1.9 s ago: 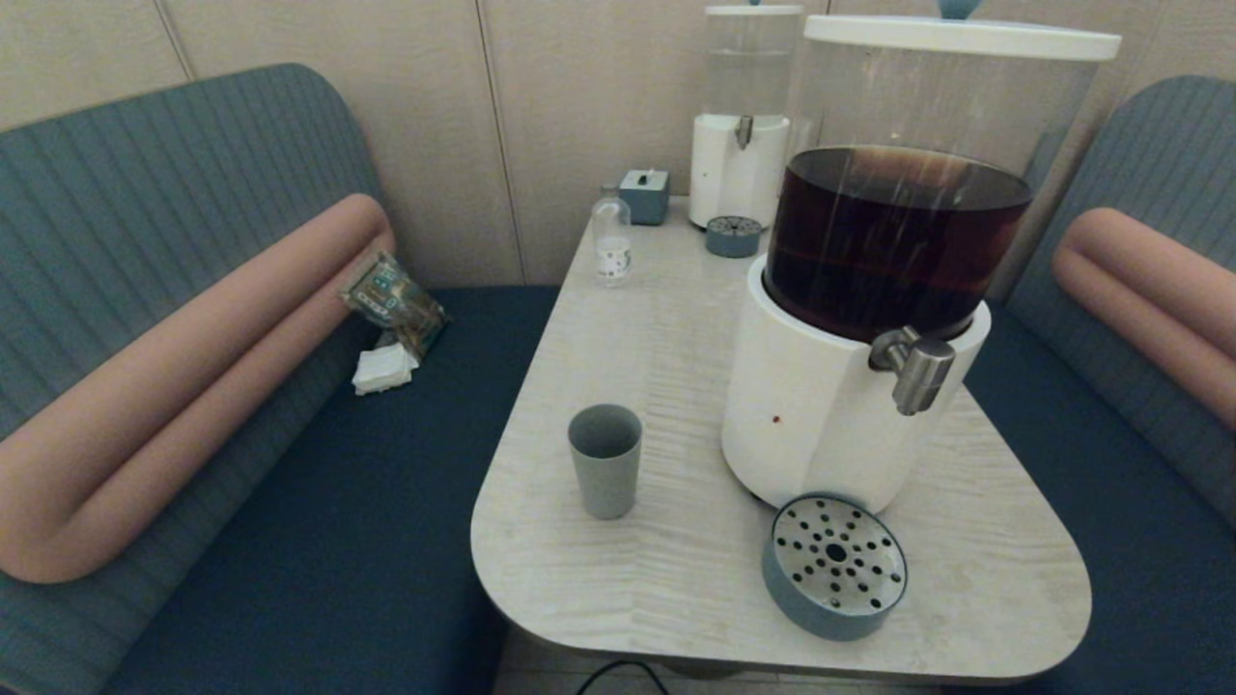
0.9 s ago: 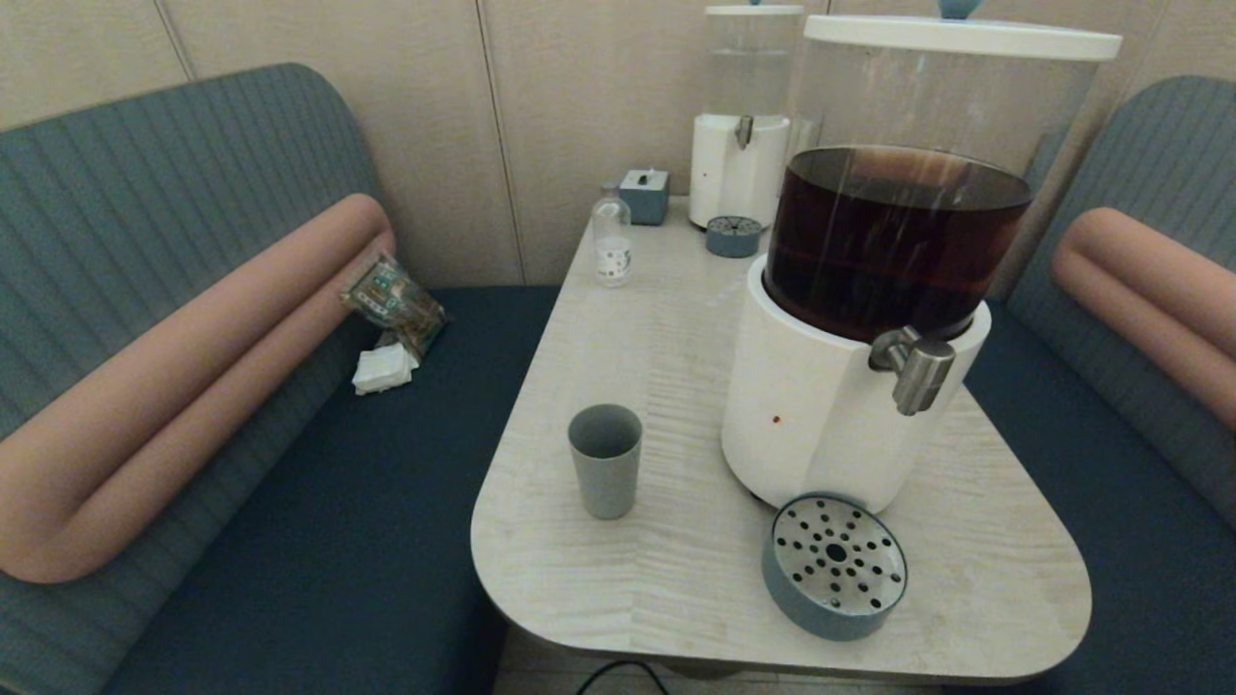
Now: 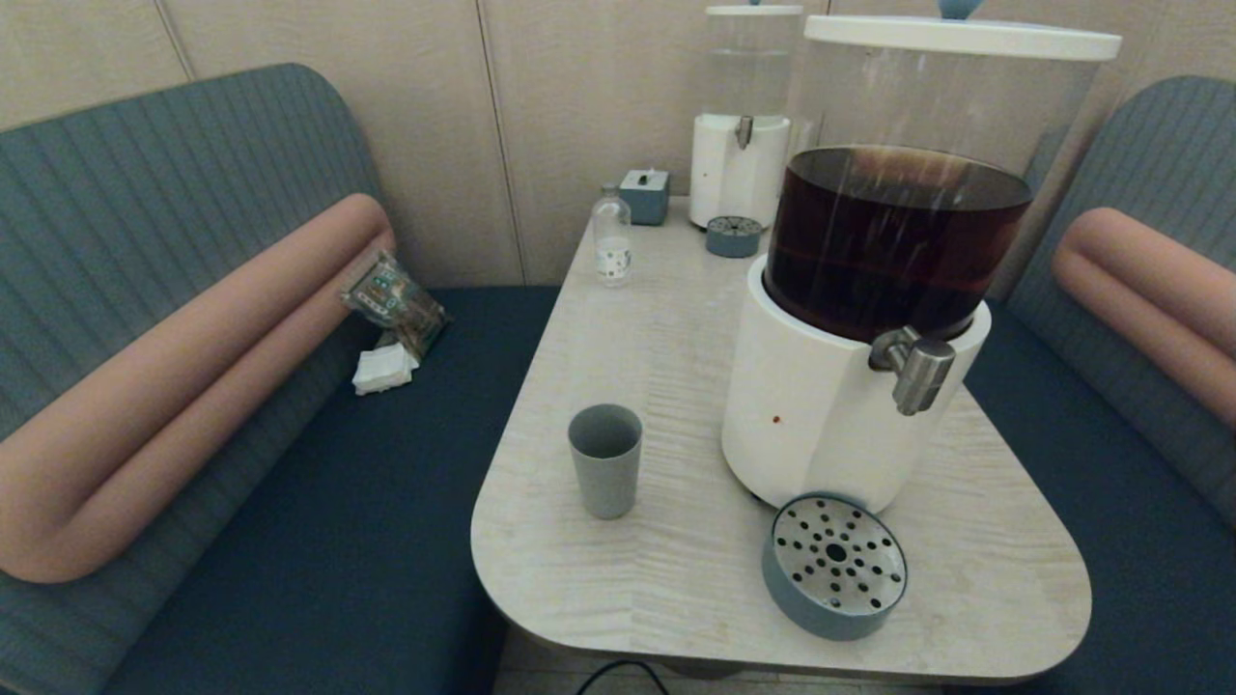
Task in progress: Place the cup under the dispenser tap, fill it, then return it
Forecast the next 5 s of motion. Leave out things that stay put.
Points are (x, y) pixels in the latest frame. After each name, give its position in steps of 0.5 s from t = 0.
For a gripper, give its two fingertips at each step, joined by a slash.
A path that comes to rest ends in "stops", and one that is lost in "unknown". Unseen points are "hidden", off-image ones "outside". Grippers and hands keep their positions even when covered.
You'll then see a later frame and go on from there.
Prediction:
grey cup: (606, 459) (606, 459) (606, 459) (606, 459) (606, 459) (606, 459) (610, 456) (612, 452) (611, 447) (610, 446) (652, 444)
robot's left gripper: outside (240, 369)/(241, 370) (387, 387)/(404, 408) (455, 426)/(481, 469) (488, 430)/(515, 479) (535, 427)/(562, 478) (566, 433)/(594, 484) (599, 427)/(632, 477) (607, 415)/(643, 465) (615, 427)/(637, 458) (635, 424)/(661, 459)

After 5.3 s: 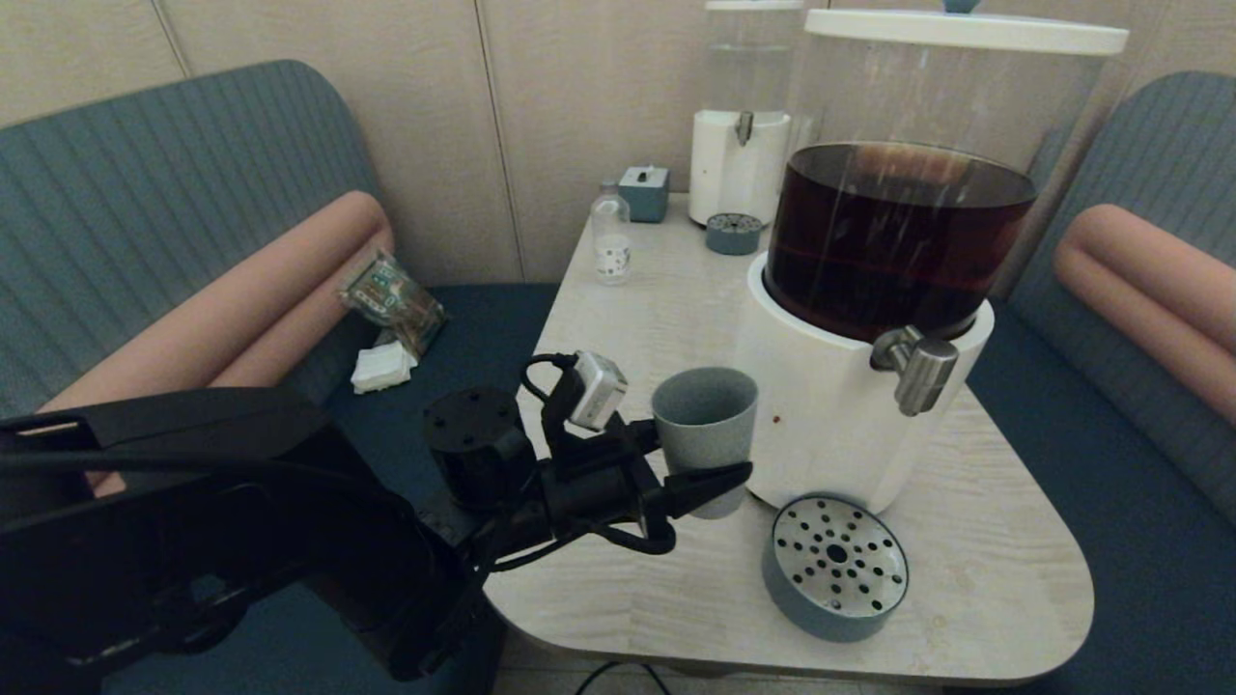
grey cup: (707, 438) (760, 456) (813, 474) (840, 487) (843, 495) (847, 498) (850, 501) (858, 504) stops
robot's left gripper: (705, 415)/(741, 457) (789, 434)/(831, 484) (815, 446)/(858, 497) (832, 460)/(874, 509) (833, 467)/(874, 516) (837, 471)/(877, 519) (839, 476)/(879, 525) (834, 474)/(885, 537) (833, 469)/(894, 546) (825, 474)/(890, 556) (814, 476)/(879, 559)

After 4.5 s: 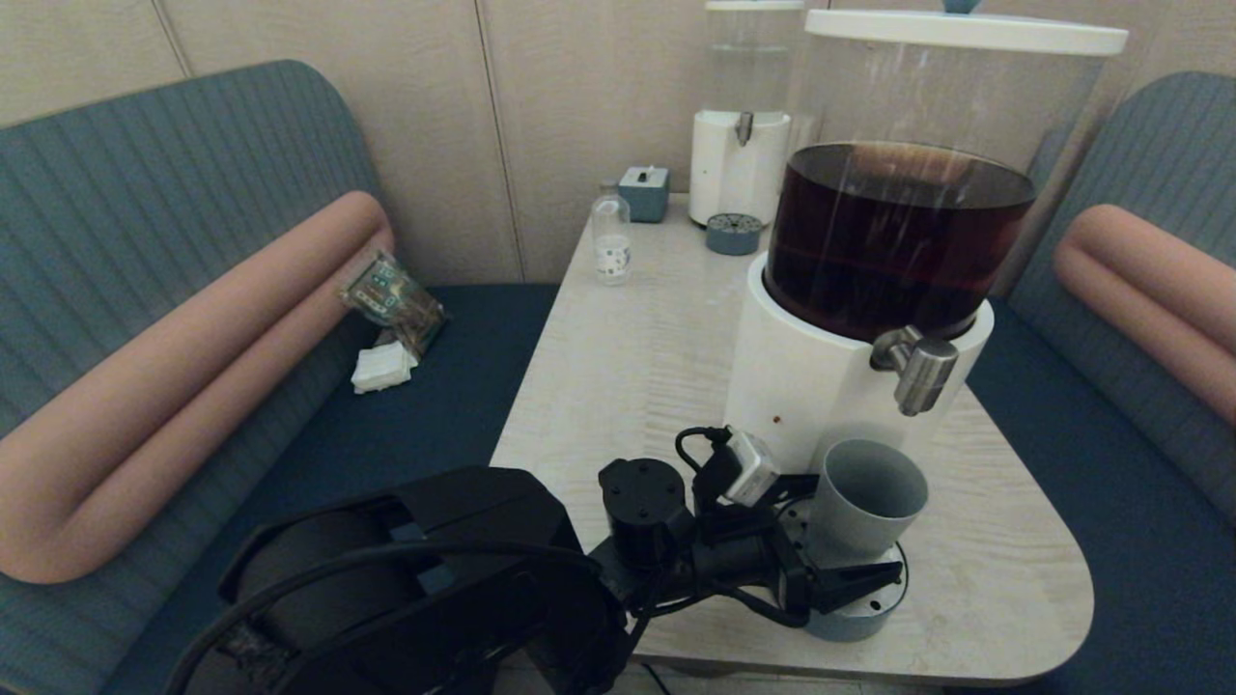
robot's left gripper: (825, 474)/(890, 557) (813, 477)/(878, 560) (799, 483)/(865, 570) (765, 496)/(828, 585) (740, 515)/(795, 598) (768, 553)/(770, 555) (801, 552)/(802, 554) (811, 554)/(813, 556) (816, 549)/(817, 550) stops

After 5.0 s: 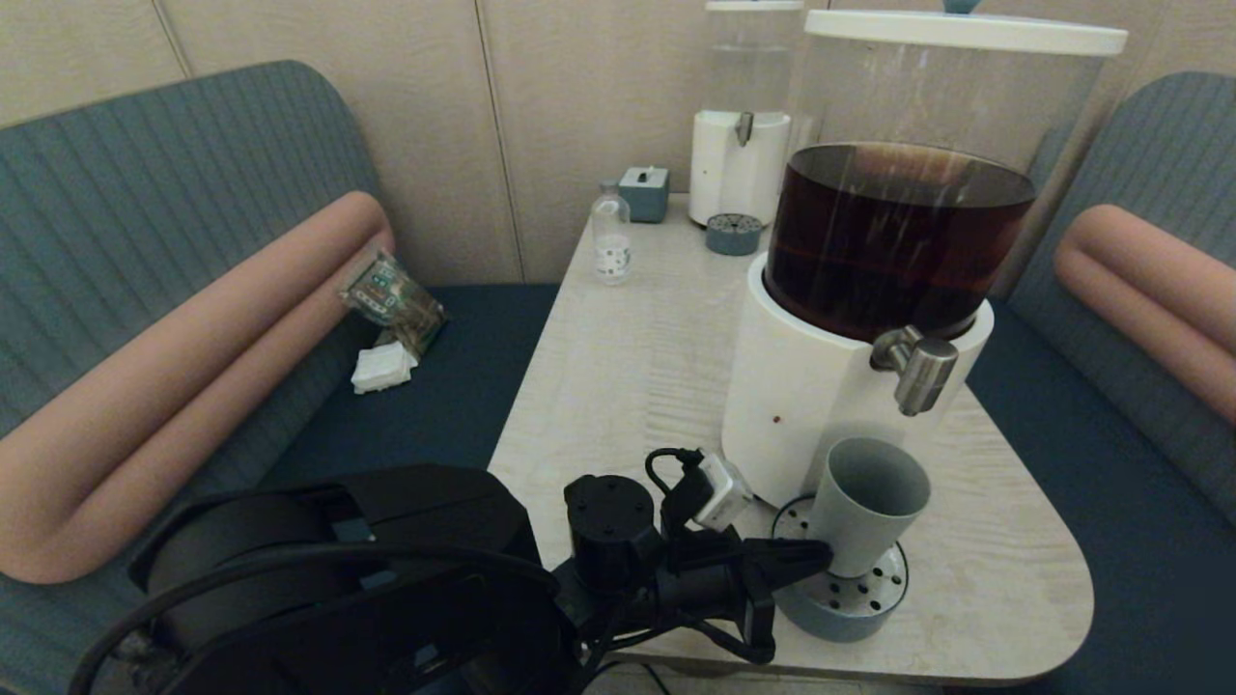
robot's left gripper: (822, 543)/(823, 545) (824, 540)/(825, 541) (825, 541)/(826, 542) (827, 540)/(828, 541) (829, 537)/(830, 539) (824, 546)/(825, 548) (785, 531)/(787, 533) (561, 332)/(563, 333) (164, 190)/(166, 189) outside outside

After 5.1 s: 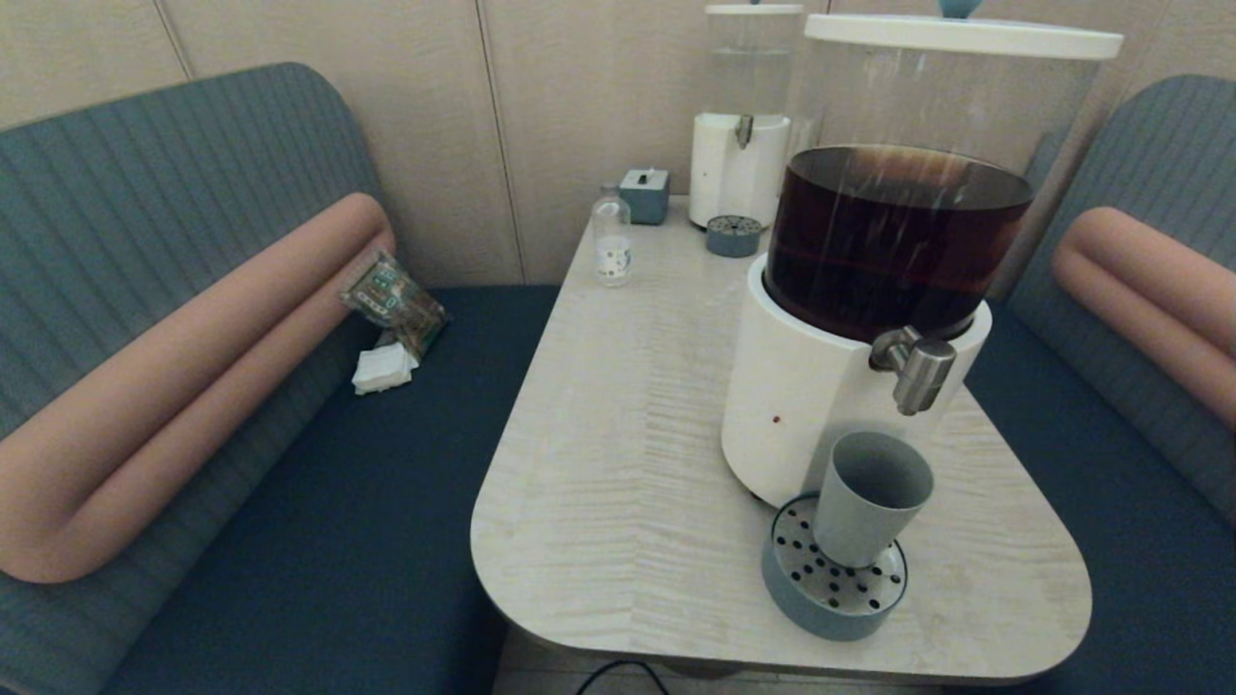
robot's right gripper: outside outside outside outside outside outside outside outside outside (1109, 282)/(1111, 283) (1067, 314)/(1068, 315)

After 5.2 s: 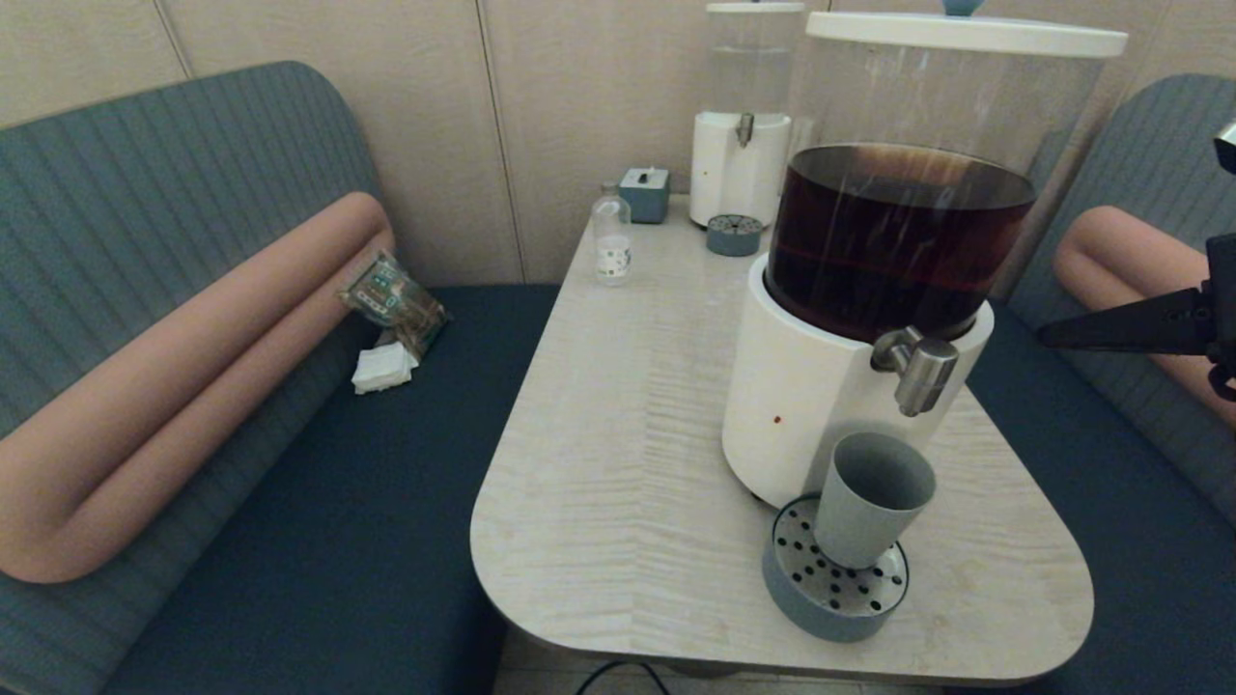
robot's right gripper: (1053, 336)/(1054, 337) (1002, 344)/(1003, 345) (975, 327)/(977, 327) (956, 337)/(958, 337) (935, 330)/(937, 331) (916, 330)/(918, 330) (904, 333)/(906, 333) (895, 331)/(897, 331) (882, 336)/(883, 336) (876, 342)/(878, 342) (884, 329)/(885, 329)

